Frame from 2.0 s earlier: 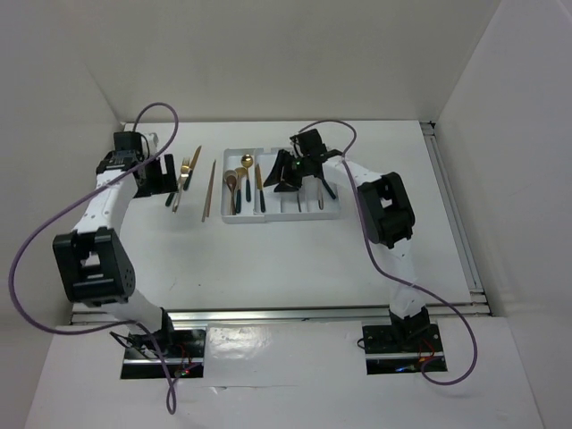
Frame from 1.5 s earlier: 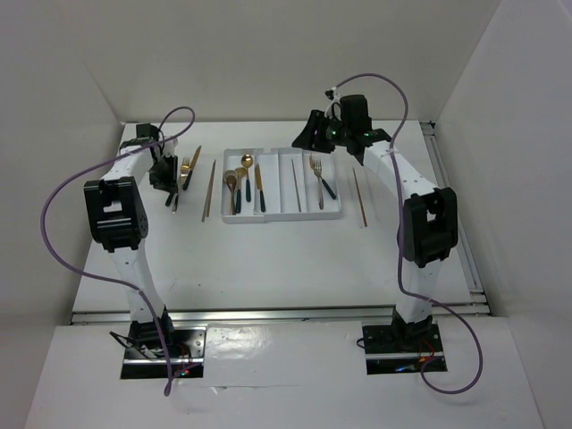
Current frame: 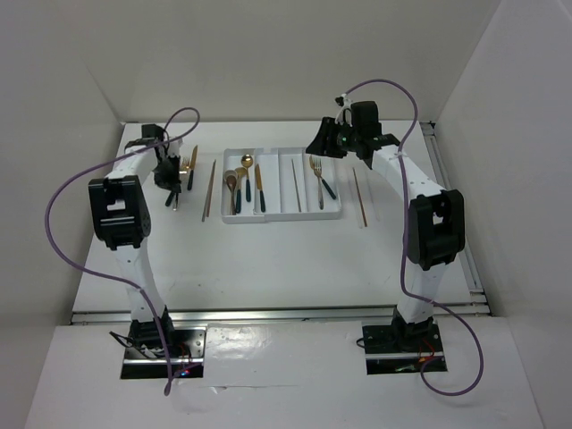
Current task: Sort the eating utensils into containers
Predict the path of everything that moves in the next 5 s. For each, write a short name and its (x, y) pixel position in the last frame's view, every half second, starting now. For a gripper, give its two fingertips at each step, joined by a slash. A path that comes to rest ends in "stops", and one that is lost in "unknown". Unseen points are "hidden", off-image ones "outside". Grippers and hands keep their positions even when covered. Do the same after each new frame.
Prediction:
silver fork: (177, 187) (244, 161) (300, 158) (316, 177) (317, 183) stops
robot's left gripper: (178, 190)/(179, 190) (224, 136)/(225, 136) (309, 159)/(309, 159) (316, 182)/(317, 181) (284, 156)/(296, 153) (144, 117)/(171, 112) (173, 177)/(194, 173) (182, 184)/(187, 183) (184, 178)/(194, 178) (193, 182)/(202, 181) (195, 172)/(203, 171)
robot's right gripper: (307, 150)/(316, 152) (329, 149)/(347, 149) (374, 157)/(398, 157) (380, 168)/(402, 168) (343, 170)/(359, 169) (252, 160)/(264, 158) (335, 163)/(348, 162) (348, 165)/(362, 164) (349, 167)/(363, 166) (349, 168)/(362, 167) (345, 172)/(359, 171)

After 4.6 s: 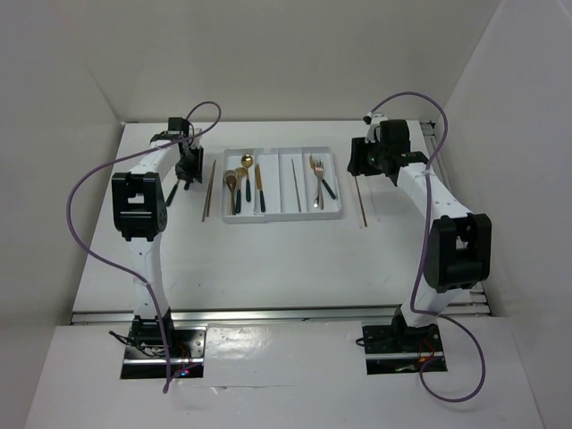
gold knife with dark green handle: (192, 168) (192, 168) (193, 168) (193, 168) (194, 168) (199, 170) (262, 156) (271, 162) (271, 173) (271, 183) (271, 183)
robot's left gripper: (193, 181)/(201, 181) (194, 170)/(202, 170) (187, 169)/(195, 170) (185, 176)/(193, 177) (188, 177)/(193, 178) (197, 182)/(197, 182) (261, 152)/(261, 152) (269, 183)/(269, 183) (258, 176)/(266, 172) (163, 140)/(184, 142) (161, 194)/(170, 195)

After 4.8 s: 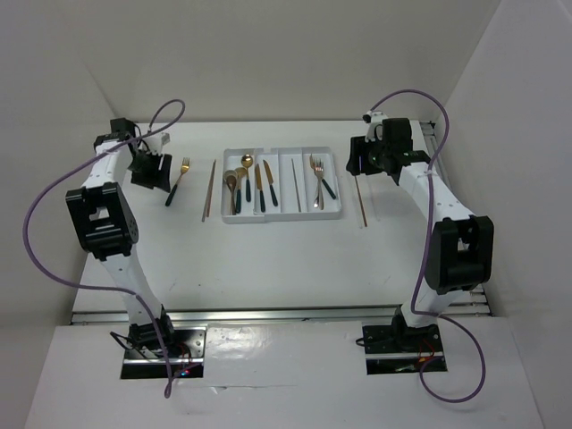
gold fork with dark green handle: (178, 181) (178, 181) (179, 180) (180, 178) (209, 125) (277, 137) (314, 162) (312, 173) (310, 178) (307, 183) (307, 184)
robot's left gripper: (154, 187)/(170, 190) (167, 199)/(175, 200) (171, 194)/(179, 195) (176, 186)/(178, 187) (190, 156)/(192, 156) (285, 151)/(287, 150) (322, 172)/(324, 171) (312, 185)/(314, 184) (299, 166)/(313, 162) (212, 94)/(241, 96) (184, 141)/(211, 138)
robot's right gripper: (348, 167)/(363, 165) (348, 168)/(363, 165) (347, 168)/(363, 165) (347, 169)/(361, 167) (350, 168)/(364, 166) (375, 151)/(390, 151) (387, 148)/(402, 149) (383, 158)/(403, 159) (378, 169)/(393, 168) (377, 199)/(385, 197) (372, 197)/(380, 196)

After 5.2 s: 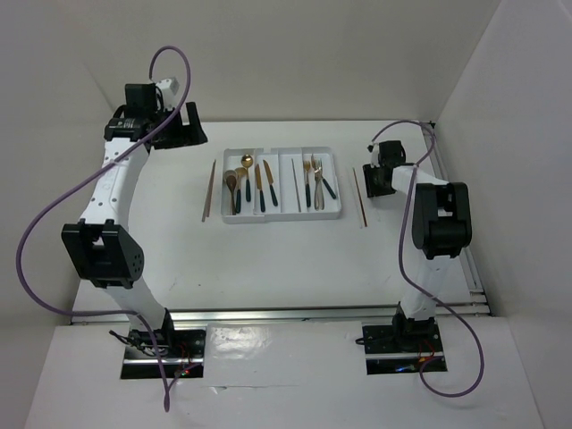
white chopstick: (372, 192) (372, 192) (373, 195) (333, 168) (300, 160) (293, 175) (294, 184) stops
robot's left gripper: (181, 143)/(207, 139) (171, 149)/(197, 144) (170, 153)/(196, 146) (171, 153)/(199, 145) (161, 155)/(190, 147) (155, 153)/(185, 145) (155, 155)/(185, 147) (179, 147)/(209, 147) stops
robot's right gripper: (369, 195)/(378, 194) (370, 191)/(370, 191) (371, 196)/(371, 196) (355, 165)/(355, 165) (296, 155)/(296, 155) (292, 174)/(292, 174) (291, 175)/(296, 176) (352, 164)/(358, 163) (363, 200)/(373, 198) (363, 205)/(370, 204) (358, 206)/(365, 205)

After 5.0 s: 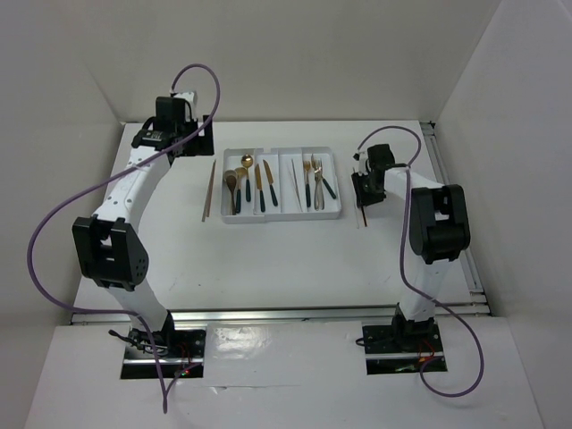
copper chopstick: (359, 197) (359, 197) (359, 197) (315, 144) (291, 151) (285, 172) (289, 183) stops
robot's left gripper: (182, 148)/(211, 148) (182, 146)/(210, 145) (181, 146)/(209, 145) (174, 146)/(203, 143) (160, 153)/(190, 148) (158, 153)/(189, 148) (161, 153)/(191, 148) (173, 160)/(202, 157) (173, 154)/(202, 151) (173, 152)/(202, 149) (173, 148)/(202, 145)
robot's right gripper: (358, 206)/(365, 204) (360, 202)/(362, 202) (362, 201)/(362, 201) (330, 137)/(330, 137) (282, 168)/(282, 168) (286, 176)/(286, 176) (295, 181)/(307, 182) (334, 191)/(346, 187) (353, 208)/(361, 205) (346, 216)/(354, 213) (347, 211)/(352, 208)

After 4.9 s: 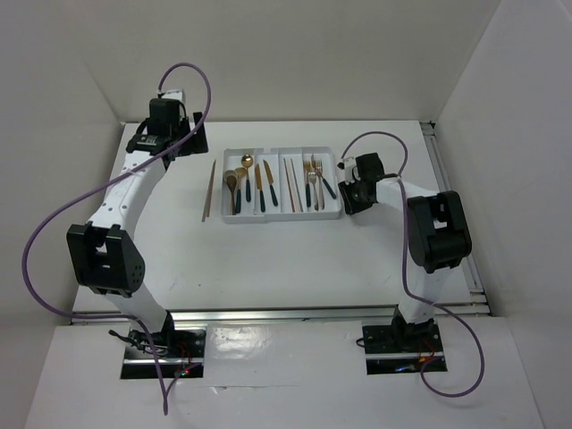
white chopstick: (349, 200) (349, 200) (363, 189) (320, 177) (292, 174) (288, 182) (282, 186) stops
robot's left gripper: (173, 148)/(202, 144) (173, 147)/(202, 143) (174, 146)/(203, 142) (176, 146)/(205, 142) (165, 152)/(195, 147) (165, 160)/(195, 158) (179, 208)/(205, 208) (183, 224)/(207, 225) (185, 214)/(208, 215) (177, 213)/(201, 213) (170, 214)/(194, 213)
robot's right gripper: (346, 212)/(353, 209) (350, 209)/(350, 209) (363, 199)/(363, 199) (330, 156)/(330, 156) (297, 184)/(297, 184) (290, 186)/(296, 188) (303, 166)/(310, 167) (319, 152)/(326, 152) (323, 151)/(330, 152) (331, 149)/(337, 150) (330, 151)/(336, 152)

